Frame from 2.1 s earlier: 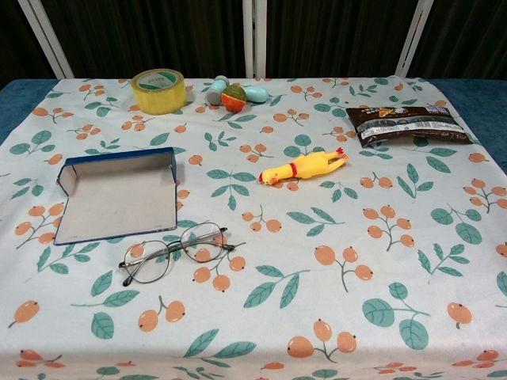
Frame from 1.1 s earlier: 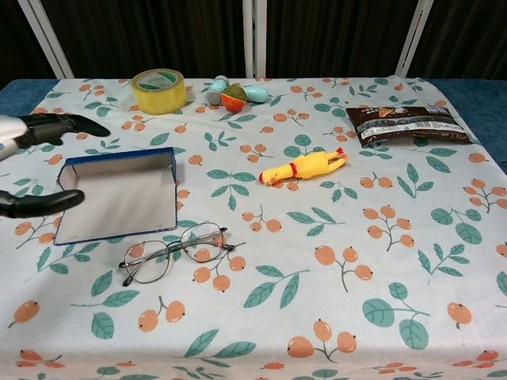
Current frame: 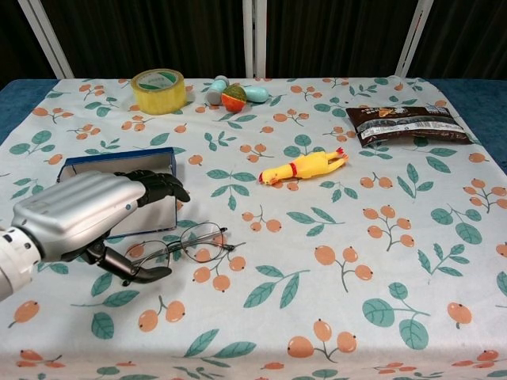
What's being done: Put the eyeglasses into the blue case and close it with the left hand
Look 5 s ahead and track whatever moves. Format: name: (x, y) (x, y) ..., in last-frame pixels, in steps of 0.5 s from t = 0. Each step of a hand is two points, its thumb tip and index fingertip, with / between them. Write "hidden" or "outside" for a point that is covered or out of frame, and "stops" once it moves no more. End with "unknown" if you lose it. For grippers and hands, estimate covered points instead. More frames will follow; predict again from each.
wire-frame eyeglasses: (175, 253) (175, 253) (159, 241) (152, 241) (150, 241) (150, 241) (143, 226) (135, 198) (120, 182) (118, 177) (116, 170)
left robot hand: (170, 271)/(189, 199) (181, 269)/(193, 208) (153, 262)/(181, 209) (139, 262)/(167, 209) (149, 244)/(156, 226) (151, 237)/(153, 230) (143, 224)/(143, 218) (133, 196)/(132, 191) (121, 179)/(120, 173) (119, 173)/(117, 168) (118, 165)/(124, 158)

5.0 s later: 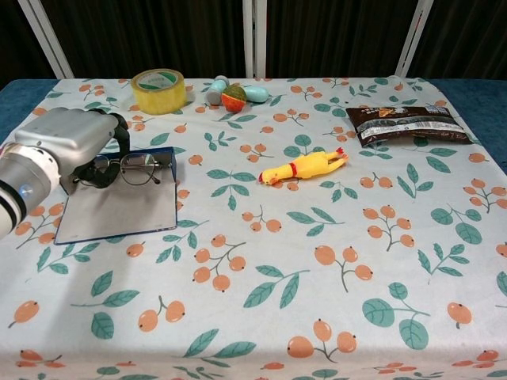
wire-frame eyeglasses: (116, 170) (124, 184) (124, 182) (124, 178) (116, 175) (112, 172) (111, 172) (111, 171) (110, 170) (109, 151) (109, 152)
blue glasses case: (117, 196) (117, 196) (117, 196) (117, 196) (116, 194) (114, 192) (113, 192) (113, 190) (113, 188) (109, 166) (109, 158)
left robot hand: (118, 165)/(124, 158) (122, 166)/(143, 118) (129, 190)/(149, 106) (136, 184)/(155, 104) (120, 171)/(138, 93) (113, 169)/(135, 90) (116, 195)/(145, 110) (121, 218)/(151, 135) (126, 231)/(157, 159) (113, 203)/(130, 174) (100, 179)/(105, 169)

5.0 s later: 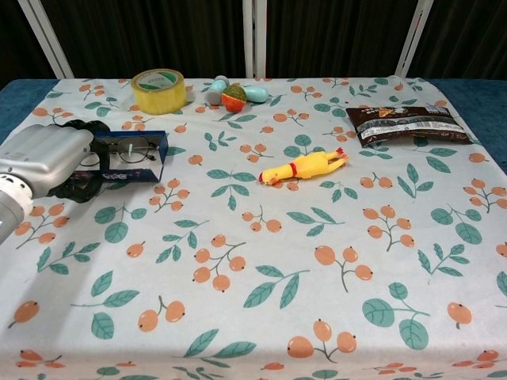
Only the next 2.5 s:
wire-frame eyeglasses: (109, 152) (117, 169) (125, 178) (129, 178) hidden hidden
blue glasses case: (109, 158) (115, 169) (121, 176) (128, 176) stops
left robot hand: (100, 179)/(105, 169) (99, 172)/(104, 155) (101, 164)/(109, 151) (119, 153)/(132, 140) (135, 157)/(160, 105) (138, 154)/(158, 85)

